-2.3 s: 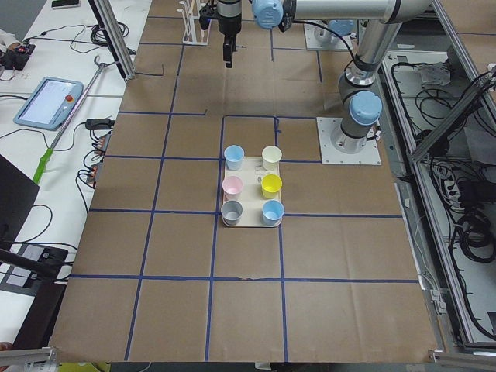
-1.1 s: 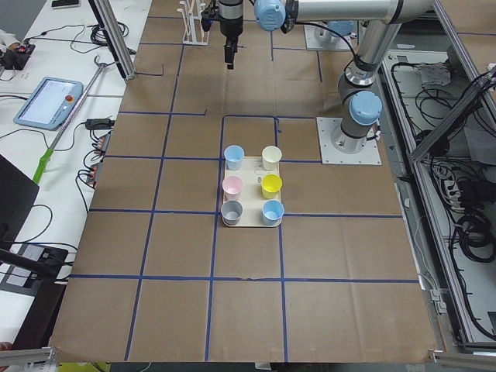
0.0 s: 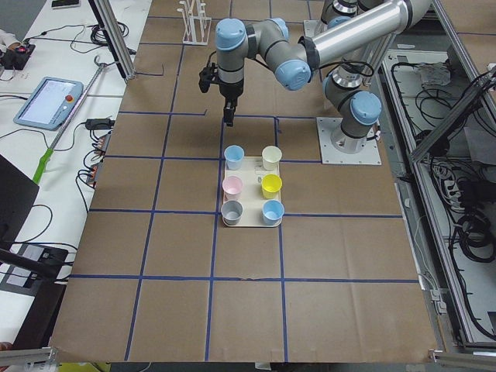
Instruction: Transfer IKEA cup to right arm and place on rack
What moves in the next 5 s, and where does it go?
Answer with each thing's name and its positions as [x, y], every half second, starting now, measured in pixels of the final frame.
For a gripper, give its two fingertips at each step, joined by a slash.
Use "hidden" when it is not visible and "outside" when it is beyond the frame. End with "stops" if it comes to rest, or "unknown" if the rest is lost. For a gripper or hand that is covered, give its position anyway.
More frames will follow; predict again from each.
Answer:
light blue cup: [234, 157] [234, 157] [234, 157] [234, 157] [234, 157] [233, 154] [233, 149] [232, 145] [215, 126] [198, 106] [187, 87]
robot's left gripper: [230, 131]/[234, 113] [234, 141]/[235, 122] [238, 149]/[238, 130] [237, 153]/[237, 135] [234, 157]/[234, 139] [234, 154]/[234, 143] [236, 148]/[236, 148] [234, 138]/[234, 138] [223, 122]/[223, 122] [199, 92]/[199, 91] [190, 70]/[190, 70]

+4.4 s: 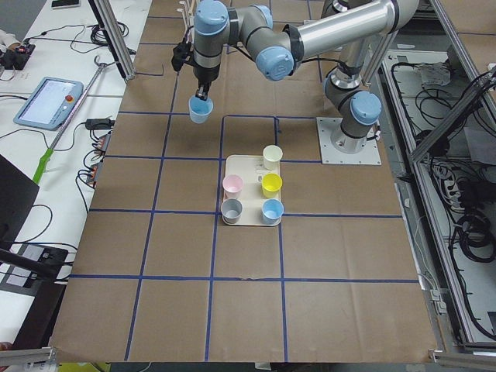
light blue cup: [200, 110] [189, 91] [179, 72] [184, 65] [194, 54] [208, 40] [218, 30] stops
robot's left gripper: [203, 98]/[203, 98] [191, 72]/[191, 72] [189, 64]/[190, 64] [198, 59]/[198, 59] [205, 48]/[206, 48] [217, 33]/[218, 33] [228, 29]/[228, 29] stops
robot's right gripper: outside outside outside outside outside outside/[220, 2] outside/[225, 12] [215, 3]/[226, 19] [217, 14]/[228, 28] [217, 17]/[228, 32] [214, 19]/[226, 34]

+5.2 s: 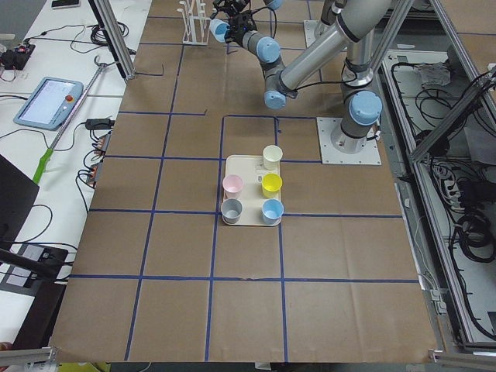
light blue cup: [220, 30] [220, 30] [221, 30] [220, 28] [218, 26] [216, 25] [207, 16] [193, 3] hidden hidden [173, 1]
robot's left gripper: [229, 29]/[229, 28] [229, 28]/[229, 28] [229, 27]/[230, 27] [229, 27]/[230, 26] [225, 28]/[234, 23] [221, 31]/[237, 19] [212, 44]/[227, 29] [203, 76]/[209, 58] [210, 87]/[212, 70] [226, 72]/[227, 56] [239, 73]/[239, 57]
robot's right gripper: [213, 21]/[224, 35] [211, 22]/[223, 37] [211, 24]/[222, 37] [211, 27]/[220, 37] [211, 26]/[220, 36] [210, 24]/[218, 35] [197, 13]/[204, 23] outside/[189, 1] outside outside outside

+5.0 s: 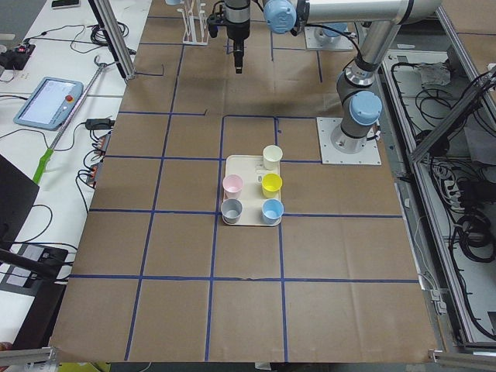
light blue cup: [173, 1] [175, 4] [177, 5] [178, 6] [179, 9] [180, 13] stops
cream cup: [272, 157] [272, 157] [272, 157] [272, 157] [272, 157] [272, 157] [272, 157] [272, 159] [264, 155] [240, 139] [216, 123]
robot's left gripper: [237, 72]/[238, 56] [258, 100]/[257, 83] [283, 122]/[281, 104] [286, 134]/[284, 116] [282, 147]/[280, 130] [279, 154]/[277, 136] [277, 159]/[276, 141] [275, 160]/[274, 146] [272, 154]/[272, 153] [260, 147]/[260, 146] [228, 121]/[228, 120]
robot's right gripper: outside outside [171, 4]/outside [173, 6]/outside [174, 7]/outside [173, 3]/outside outside outside outside/[183, 1] outside/[188, 11] outside/[190, 15]

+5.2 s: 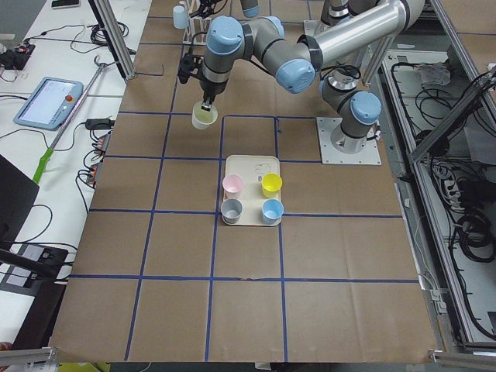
cream cup: [204, 115] [187, 88] [176, 65] [181, 51] [189, 44] [198, 37] [203, 32] stops
robot's left gripper: [209, 109]/[209, 109] [185, 84]/[185, 83] [184, 61]/[184, 61] [192, 48]/[193, 47] [207, 39]/[207, 39] [213, 31]/[214, 31] [212, 30]/[212, 29] stops
robot's right gripper: outside/[191, 17] outside/[191, 18] outside/[191, 18] outside/[191, 17] [185, 2]/[193, 20] [192, 12]/[201, 30] [194, 15]/[202, 33] stops

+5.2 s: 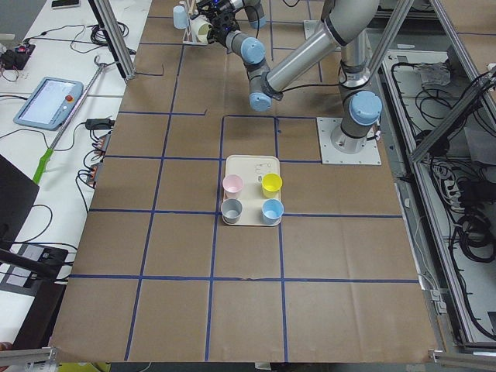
cream cup: [202, 30] [203, 30] [203, 30] [203, 29] [204, 27] [200, 22] [196, 15] [191, 8] hidden hidden hidden
robot's left gripper: [211, 28]/[211, 27] [211, 27]/[211, 27] [210, 26]/[212, 26] [207, 28]/[215, 23] [205, 29]/[218, 20] [201, 32]/[218, 19] [199, 41]/[215, 26] [181, 63]/[193, 43] [181, 93]/[184, 74] [204, 91]/[204, 74] [225, 72]/[224, 56]
robot's right gripper: [192, 21]/[202, 38] [192, 23]/[201, 40] [192, 24]/[199, 38] [192, 24]/[198, 36] [192, 24]/[198, 36] [193, 25]/[198, 36] [187, 17]/[192, 29] [179, 3]/[184, 13] outside outside outside

